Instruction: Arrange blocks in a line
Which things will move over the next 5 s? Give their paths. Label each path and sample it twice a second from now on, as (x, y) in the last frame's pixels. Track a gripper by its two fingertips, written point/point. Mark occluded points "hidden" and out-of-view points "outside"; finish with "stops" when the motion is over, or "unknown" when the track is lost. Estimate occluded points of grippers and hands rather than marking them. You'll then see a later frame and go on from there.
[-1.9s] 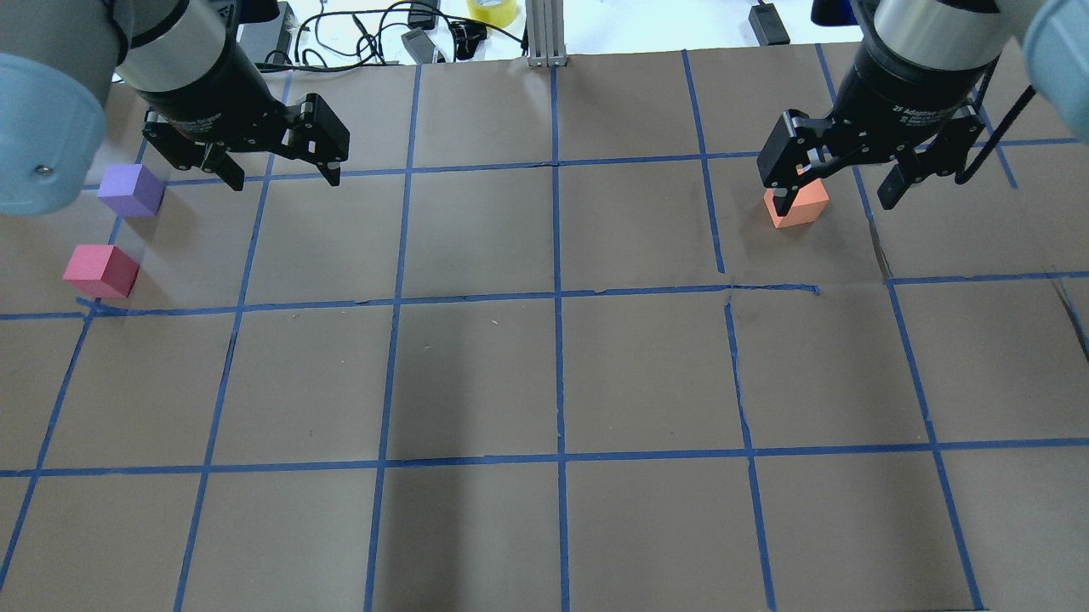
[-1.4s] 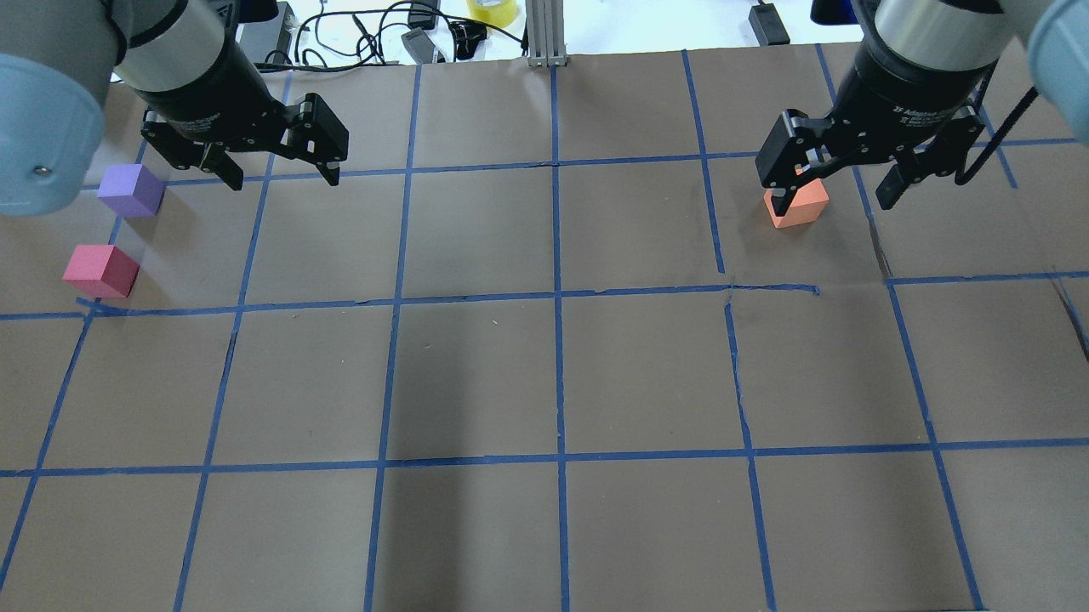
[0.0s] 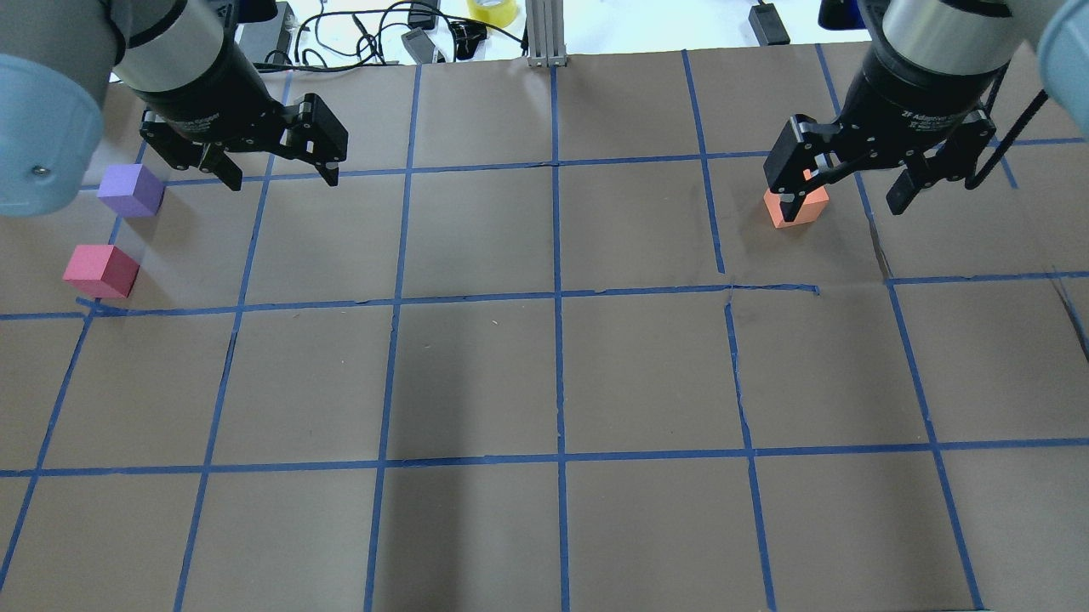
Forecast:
orange block: (796, 197) (796, 197) (796, 197) (796, 197) (796, 197) (796, 197) (796, 197) (799, 197) (779, 179) (671, 172) (605, 190)
robot's right gripper: (789, 210)/(887, 204) (787, 187)/(879, 180) (790, 166)/(873, 155) (798, 158)/(867, 138) (799, 164)/(859, 142) (785, 175)/(841, 157) (775, 186)/(828, 170) (777, 189)/(818, 177) (758, 167)/(793, 161) (656, 155)/(694, 154) (556, 169)/(590, 172)

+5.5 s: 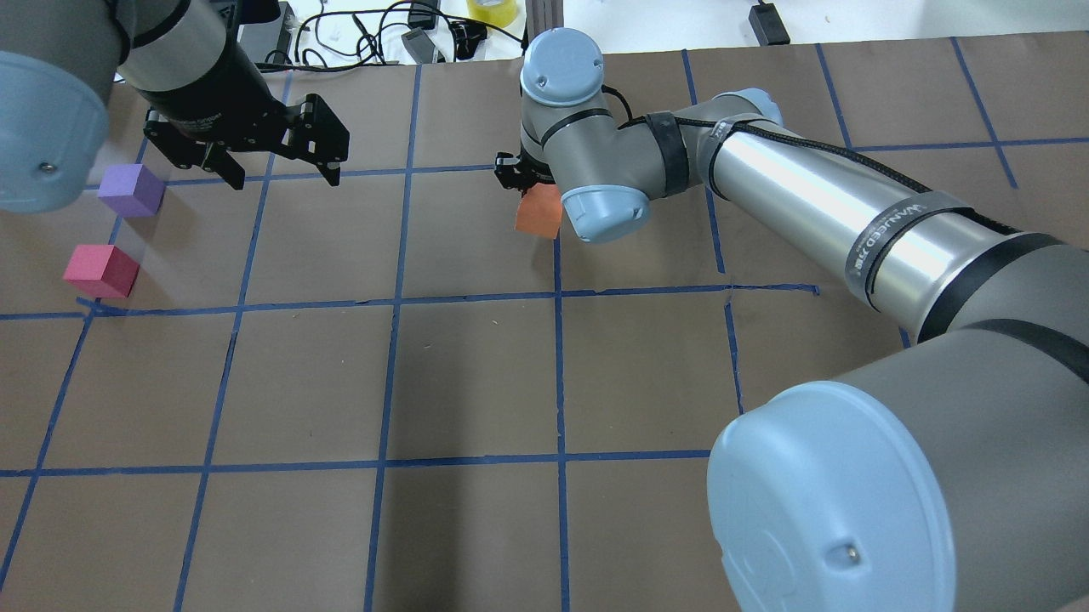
orange block: (541, 211) (534, 222) (531, 226) (531, 226) (531, 226) (531, 226) (531, 226) (531, 226) (530, 226) (516, 208) (387, 182)
robot's left gripper: (243, 183)/(331, 179) (246, 183)/(333, 178) (247, 183)/(334, 178) (274, 171)/(354, 167) (358, 167)/(424, 166) (451, 187)/(511, 187) (497, 207)/(553, 205) (503, 221)/(559, 219) (504, 223)/(551, 222) (484, 196)/(518, 193) (366, 173)/(399, 168)
robot's right gripper: (528, 194)/(561, 197) (514, 203)/(560, 208) (511, 193)/(570, 199) (565, 163)/(630, 162) (655, 155)/(731, 145) (720, 171)/(804, 158) (749, 176)/(835, 158) (762, 181)/(847, 155) stops

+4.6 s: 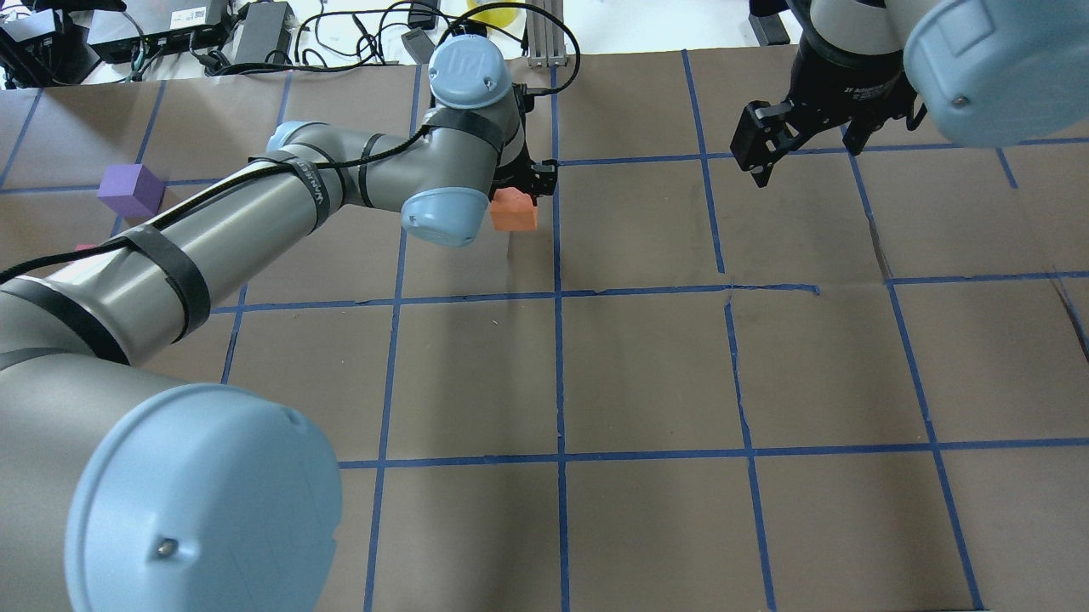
orange block: (514, 206) (372, 180) (218, 185) (114, 191) (91, 199) (99, 211) (108, 220) (117, 227) stops
robot's left gripper: (475, 192)/(508, 189) (352, 173)/(385, 169) (202, 176)/(237, 171) (80, 189)/(115, 186) (72, 198)/(105, 193) (79, 212)/(112, 206) (90, 221)/(121, 216) (101, 228)/(131, 223) stops

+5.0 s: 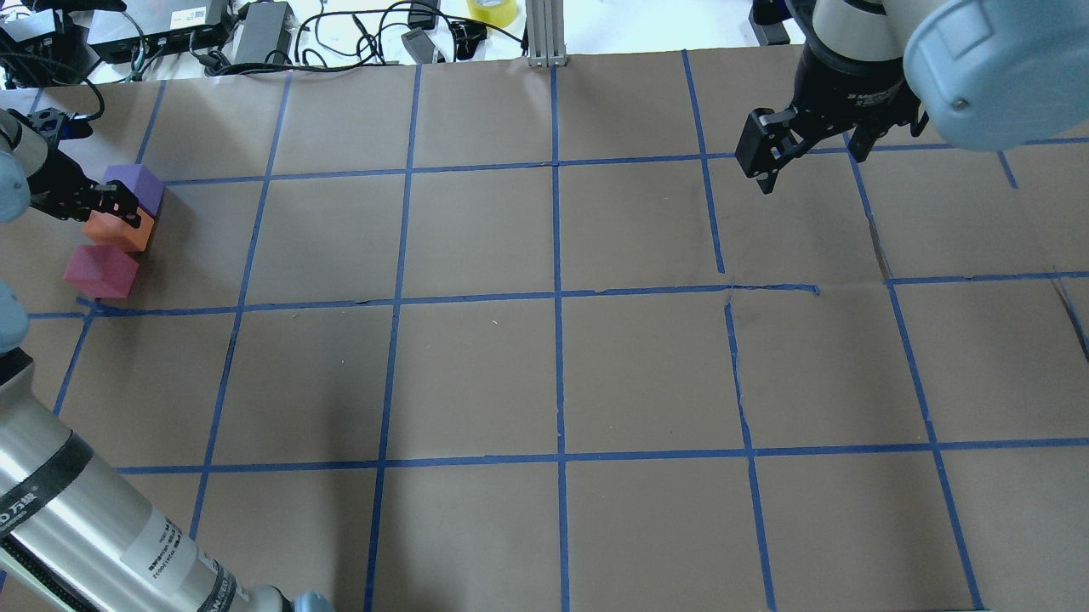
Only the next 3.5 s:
robot's left gripper: (101, 225)/(131, 223) (102, 226)/(132, 224) (96, 231)/(139, 228) (59, 222)/(115, 221) outside/(46, 189) outside (39, 138)/(127, 131) (210, 134)/(298, 119)

